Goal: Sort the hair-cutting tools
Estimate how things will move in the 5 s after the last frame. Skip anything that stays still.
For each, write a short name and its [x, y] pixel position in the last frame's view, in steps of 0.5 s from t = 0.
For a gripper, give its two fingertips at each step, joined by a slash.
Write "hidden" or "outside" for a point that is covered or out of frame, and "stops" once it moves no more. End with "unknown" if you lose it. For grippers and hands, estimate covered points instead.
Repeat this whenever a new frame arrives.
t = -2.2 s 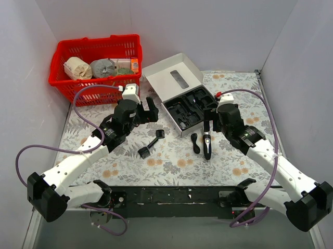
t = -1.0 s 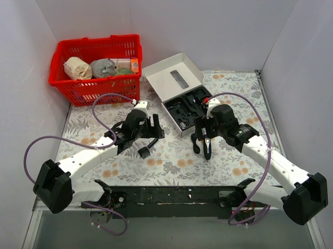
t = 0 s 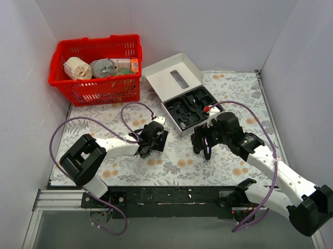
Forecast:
thin black cleaning brush: hidden hidden [161, 139] [172, 126] hidden [175, 121] [173, 119] hidden hidden hidden hidden
robot's left gripper: [151, 141]/[161, 145] [157, 140]/[160, 141] [161, 138]/[164, 139] [176, 117]/[180, 116] [176, 118]/[180, 118] [175, 116]/[178, 115] [175, 114]/[178, 113] [182, 102]/[185, 101] [175, 96]/[178, 95] [179, 97]/[182, 96] [179, 97]/[184, 96]
robot's right gripper: [192, 142]/[206, 135] [192, 143]/[205, 136] [195, 137]/[211, 133] [206, 118]/[222, 118] [223, 95]/[238, 99] [221, 104]/[235, 108] [218, 120]/[233, 124] [216, 122]/[231, 127] [217, 112]/[234, 116] [210, 120]/[227, 123] [208, 122]/[225, 124]

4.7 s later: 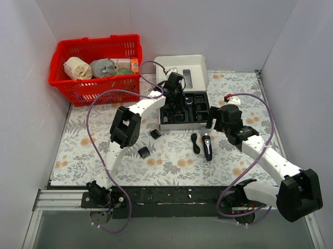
robot's left gripper: [180, 97]/[183, 96] [179, 97]/[185, 96] [169, 101]/[182, 98] [143, 100]/[161, 93] [138, 119]/[155, 113] stops
robot's right gripper: [209, 121]/[226, 123] [208, 122]/[224, 124] [195, 109]/[207, 109] [188, 99]/[188, 99] [184, 102]/[184, 102] stops

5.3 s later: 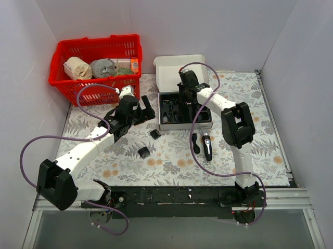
black and silver hair clipper: [207, 145] [207, 145] [207, 145] [207, 145] [207, 145] [207, 145] [207, 145] [207, 145] [207, 145] [208, 144] [210, 136]
robot's left gripper: [136, 117]/[154, 111] [136, 118]/[153, 112] [136, 118]/[153, 112] [136, 118]/[153, 112] [135, 117]/[152, 111] [134, 117]/[151, 111] [132, 125]/[149, 119] [132, 127]/[149, 122] stops
robot's right gripper: [183, 100]/[183, 100] [182, 96]/[182, 96] [182, 96]/[182, 96] [182, 96]/[182, 96] [183, 97]/[183, 97] [185, 104]/[188, 103] [198, 125]/[211, 122] [204, 142]/[216, 140] [202, 147]/[214, 145] [205, 144]/[211, 143] [206, 136]/[213, 135]

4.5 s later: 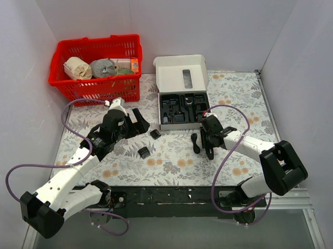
black and silver hair clipper: [208, 144] [210, 135] [200, 119] [191, 105] [192, 107] stops
robot's right gripper: [205, 144]/[211, 143] [206, 136]/[213, 135] [191, 111]/[198, 110] [187, 107]/[193, 105] [190, 109]/[197, 108] [189, 109]/[195, 109] [188, 109]/[195, 108] [187, 103]/[197, 102] [192, 105]/[192, 105] [195, 115]/[195, 115] [193, 115]/[193, 115]

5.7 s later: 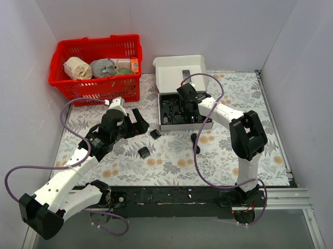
bundled black cable: [195, 143] [195, 143] [195, 143] [195, 142] [187, 130] [171, 110] [169, 104] [172, 104] [171, 100] [169, 102] [170, 104]
robot's right gripper: [191, 114]/[191, 114] [191, 123]/[200, 121] [193, 144]/[203, 141] [194, 143]/[197, 142] [192, 139]/[192, 139] [168, 101]/[168, 101] [172, 102]/[172, 102] [170, 103]/[170, 103] [168, 92]/[168, 92] [168, 96]/[168, 96] [172, 101]/[172, 101]

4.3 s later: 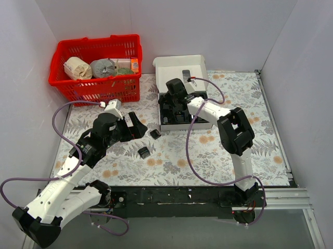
robot's left gripper: [129, 130]/[147, 127] [129, 130]/[147, 127] [129, 130]/[146, 127] [128, 129]/[146, 126] [129, 130]/[147, 126] [131, 150]/[146, 141] [132, 157]/[147, 145] [135, 156]/[150, 144] [138, 154]/[152, 143] [137, 155]/[151, 145] [139, 154]/[149, 147]
robot's right gripper: [167, 96]/[167, 96] [170, 98]/[170, 98] [171, 100]/[173, 103] [172, 98]/[175, 101] [186, 95]/[192, 96] [195, 120]/[204, 118] [193, 128]/[203, 126] [194, 131]/[204, 129] [194, 132]/[204, 130] [192, 133]/[201, 131] [191, 134]/[200, 132]

